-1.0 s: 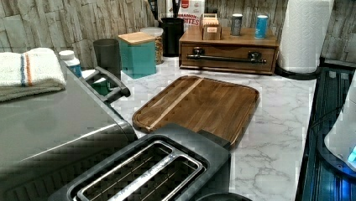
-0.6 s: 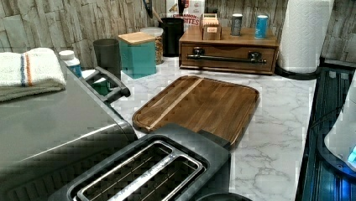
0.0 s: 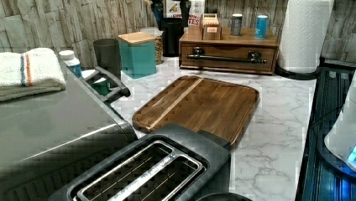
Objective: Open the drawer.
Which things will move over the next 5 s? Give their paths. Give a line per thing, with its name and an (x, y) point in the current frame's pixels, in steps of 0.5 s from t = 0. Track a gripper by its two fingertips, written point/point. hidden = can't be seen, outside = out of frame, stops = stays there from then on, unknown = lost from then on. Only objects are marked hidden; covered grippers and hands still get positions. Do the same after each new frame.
robot gripper: (161, 29)/(186, 29) (183, 46)/(192, 42) (201, 55)/(204, 49) (211, 54)/(214, 48) (210, 52)/(213, 46) (221, 56)/(223, 50) (231, 59)/(234, 53) (222, 53)/(225, 48) (220, 59)/(224, 53) (219, 62)/(223, 56) (222, 69)/(226, 61)

